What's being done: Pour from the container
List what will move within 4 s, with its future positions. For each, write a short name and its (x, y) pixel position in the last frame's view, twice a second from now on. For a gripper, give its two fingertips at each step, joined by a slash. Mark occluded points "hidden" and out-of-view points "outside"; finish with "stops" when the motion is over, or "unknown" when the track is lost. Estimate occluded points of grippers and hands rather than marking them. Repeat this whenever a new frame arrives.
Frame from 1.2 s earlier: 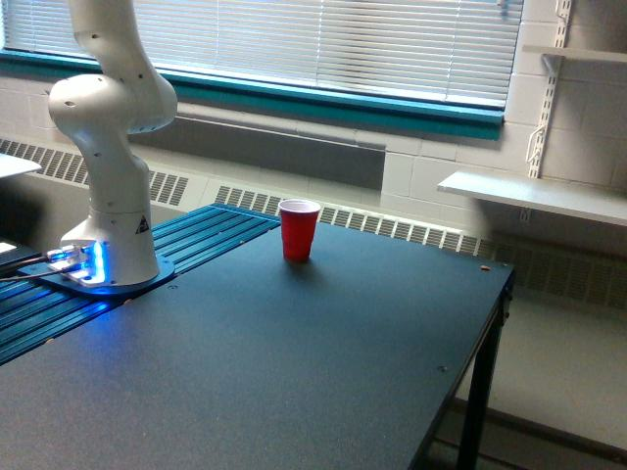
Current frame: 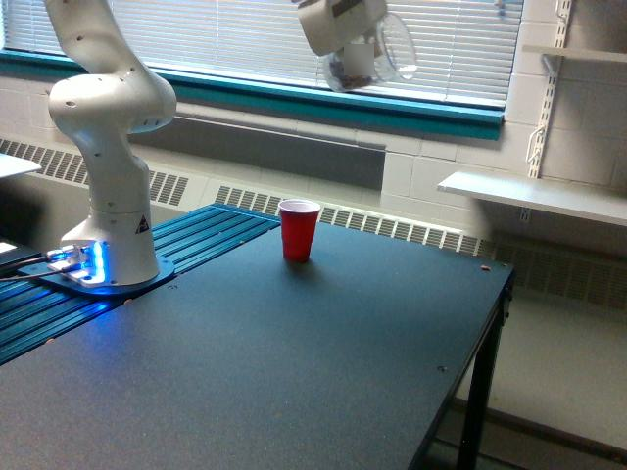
clear plastic container: (370, 55) (338, 63) (310, 74) (296, 90) (295, 106) (294, 121) (287, 129) (285, 134) (284, 134)
wrapped striped candy: hidden hidden hidden hidden (321, 168) (351, 275) (351, 286) stops
wrapped striped candy: (359, 81) (328, 84) (306, 91) (306, 106) (340, 167) (399, 267) (427, 270) stops
wrapped striped candy: hidden hidden hidden hidden hidden (348, 192) (380, 268) stops
wrapped striped candy: hidden hidden hidden hidden hidden hidden (304, 171) (292, 262) (282, 266)
wrapped striped candy: hidden hidden hidden hidden hidden hidden (318, 186) (341, 248) (341, 250)
wrapped striped candy: hidden hidden hidden hidden hidden hidden (334, 189) (358, 241) (368, 238)
wrapped striped candy: hidden hidden hidden hidden hidden hidden (317, 181) (341, 265) (339, 265)
wrapped striped candy: hidden hidden hidden hidden hidden hidden (327, 184) (362, 280) (369, 282)
wrapped striped candy: (338, 71) (307, 75) (282, 80) (272, 92) (275, 110) (282, 130) (288, 145) (309, 175) (329, 263)
white robot gripper: (361, 78)/(373, 51) (323, 79)/(340, 58) (297, 84)/(312, 68) (294, 99)/(297, 82) (302, 115)/(291, 97) (309, 129)/(285, 108) (308, 137)/(277, 117) (307, 142)/(270, 123) (306, 142)/(270, 123)

